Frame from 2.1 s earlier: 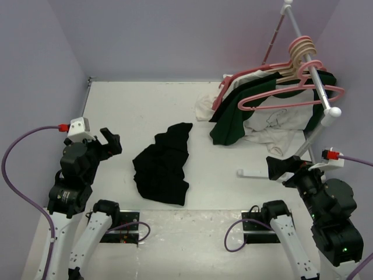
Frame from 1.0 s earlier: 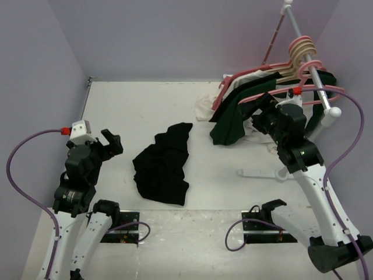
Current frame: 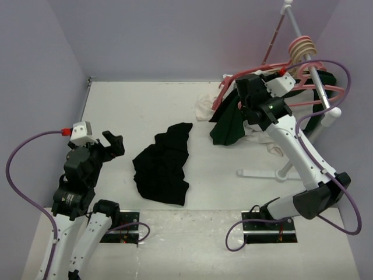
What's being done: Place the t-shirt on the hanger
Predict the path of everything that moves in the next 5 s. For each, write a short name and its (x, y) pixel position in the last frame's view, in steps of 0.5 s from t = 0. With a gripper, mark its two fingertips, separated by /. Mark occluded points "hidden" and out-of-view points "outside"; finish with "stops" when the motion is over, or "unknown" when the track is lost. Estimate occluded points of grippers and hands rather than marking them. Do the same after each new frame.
pink plastic hanger: (293, 92) (293, 92) (294, 93) (295, 95) (297, 91) (296, 90) (293, 89) (291, 96) (290, 107) stops
robot's right gripper: (252, 91)/(263, 103) (254, 94)/(262, 104) (261, 106)/(265, 112) (268, 112)/(269, 114) (268, 107)/(268, 108) (265, 103)/(266, 104) (266, 103)/(266, 104) (265, 110)/(266, 111) (263, 122)/(264, 123) (260, 124)/(261, 125) (264, 121)/(265, 122)

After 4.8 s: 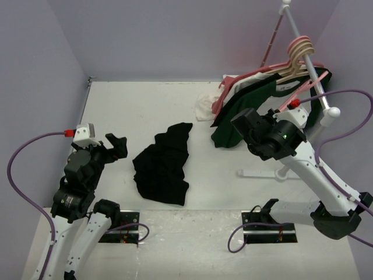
pink plastic hanger: (288, 108) (289, 105) (287, 105) (286, 110) (284, 116) (283, 122) (280, 127) (264, 133) (249, 139) (237, 128) (237, 125)
robot's left gripper: (103, 142)/(125, 138) (102, 141)/(124, 137) (103, 142)/(125, 138) (103, 142)/(125, 138) (103, 142)/(125, 138) (103, 142)/(125, 138) (104, 142)/(126, 138) (104, 142)/(126, 138) (118, 144)/(138, 139) (134, 166)/(146, 160) (151, 160)/(152, 160)
robot's right gripper: (264, 121)/(264, 122) (263, 123)/(264, 123) (264, 122)/(265, 123) (269, 129)/(270, 130) (272, 141)/(273, 142) (273, 150)/(274, 150) (275, 158)/(276, 158) (273, 172)/(274, 172) (267, 175)/(268, 174) (257, 154)/(258, 153) (250, 155)/(251, 155)

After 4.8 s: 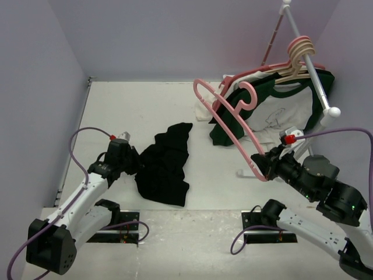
pink plastic hanger: (234, 125) (240, 125) (246, 125) (247, 128) (245, 129) (246, 129) (245, 129) (240, 131) (228, 136) (216, 141) (209, 142)
black t-shirt: (164, 166) (167, 165) (169, 164) (171, 163) (171, 163) (171, 163) (171, 163) (170, 160) (169, 154) (168, 147) (168, 144)
robot's left gripper: (146, 166)/(147, 166) (168, 121)/(168, 121) (170, 156)/(171, 156) (151, 155)/(168, 155) (173, 162)/(178, 165) (167, 161)/(172, 165) (171, 163)/(176, 167) (170, 162)/(173, 164) (176, 149)/(176, 149) (162, 106)/(162, 106) (170, 102)/(170, 102)
robot's right gripper: (251, 155)/(252, 154) (256, 153)/(257, 152) (273, 155)/(274, 155) (256, 158)/(257, 158) (257, 159)/(258, 159) (257, 159)/(258, 159) (257, 159)/(258, 159) (256, 159)/(257, 159) (255, 160)/(255, 160) (245, 167)/(245, 167) (227, 165)/(228, 164)

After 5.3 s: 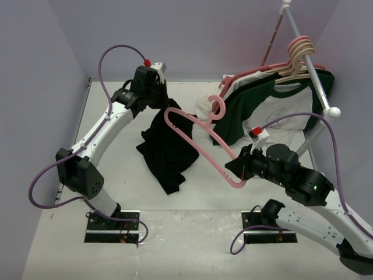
pink plastic hanger: (207, 141) (205, 136) (196, 117) (174, 110) (183, 101) (169, 123) (181, 105) (175, 114) (181, 99) (194, 100) (201, 105)
black t-shirt: (168, 145) (168, 145) (170, 137) (160, 127) (166, 114) (157, 124) (166, 118) (162, 121) (167, 117) (173, 112) (177, 114)
robot's left gripper: (170, 104)/(170, 104) (172, 105)/(173, 105) (169, 101)/(169, 101) (151, 81)/(151, 81) (163, 90)/(163, 90) (158, 94)/(158, 94) (169, 105)/(169, 105) (162, 87)/(162, 87) (183, 103)/(183, 103) (162, 80)/(185, 90) (141, 64)/(166, 63)
robot's right gripper: (226, 164)/(226, 164) (223, 159)/(224, 159) (212, 141)/(213, 141) (185, 139)/(186, 139) (203, 127)/(203, 127) (192, 148)/(193, 148) (198, 126)/(199, 126) (194, 138)/(194, 138) (196, 127)/(197, 126) (204, 130)/(205, 130) (215, 134)/(215, 134)

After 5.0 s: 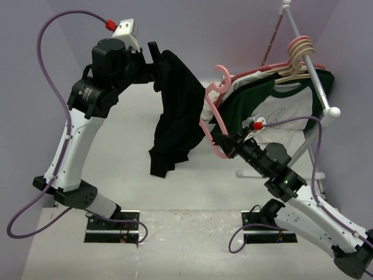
pink plastic hanger: (201, 105) (200, 109) (204, 110) (198, 121) (186, 131) (180, 134) (176, 130) (172, 127) (170, 124) (170, 124) (174, 129)
black t-shirt: (178, 114) (178, 119) (179, 119) (176, 129) (171, 139) (166, 143) (163, 145) (160, 147) (159, 148) (169, 147) (184, 146)
robot's left gripper: (144, 67)/(169, 66) (155, 67)/(176, 78) (167, 66)/(175, 98) (186, 88)/(184, 110) (188, 109)/(187, 118) (181, 125)/(181, 126) (165, 122)/(166, 123) (166, 123)/(166, 124) (166, 122)/(167, 123) (162, 127)/(162, 128) (161, 133)/(162, 135)
robot's right gripper: (215, 134)/(215, 134) (214, 137)/(215, 137) (223, 142)/(224, 142) (219, 146)/(220, 146) (215, 149)/(215, 149) (214, 148)/(218, 142) (233, 133)/(249, 126) (199, 135)/(210, 136) (185, 145)/(188, 146) (224, 120)/(225, 120) (236, 102)/(236, 102)

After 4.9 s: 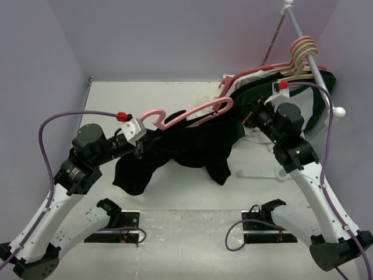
pink plastic hanger: (174, 128) (176, 132) (182, 126) (178, 120) (187, 135) (195, 147) (197, 148) (197, 143) (197, 139) (197, 135) (196, 139)
black t-shirt: (184, 148) (188, 139) (185, 138) (198, 142) (196, 159) (196, 172) (200, 173) (199, 170) (198, 167) stops
robot's left gripper: (161, 133)/(162, 134) (167, 138)/(167, 139) (178, 122)/(178, 124) (174, 121)/(174, 123) (185, 144)/(185, 145) (188, 146)/(188, 147) (190, 149)/(189, 151) (190, 143)/(190, 144) (192, 139)/(192, 140) (193, 135)/(193, 136) (191, 137)/(191, 138)
robot's right gripper: (235, 107)/(235, 107) (227, 93)/(227, 93) (196, 102)/(196, 102) (216, 109)/(216, 109) (205, 141)/(205, 141) (202, 149)/(208, 142) (202, 136)/(212, 121) (217, 135)/(221, 131) (214, 138)/(215, 137) (198, 139)/(201, 136) (212, 135)/(221, 127)

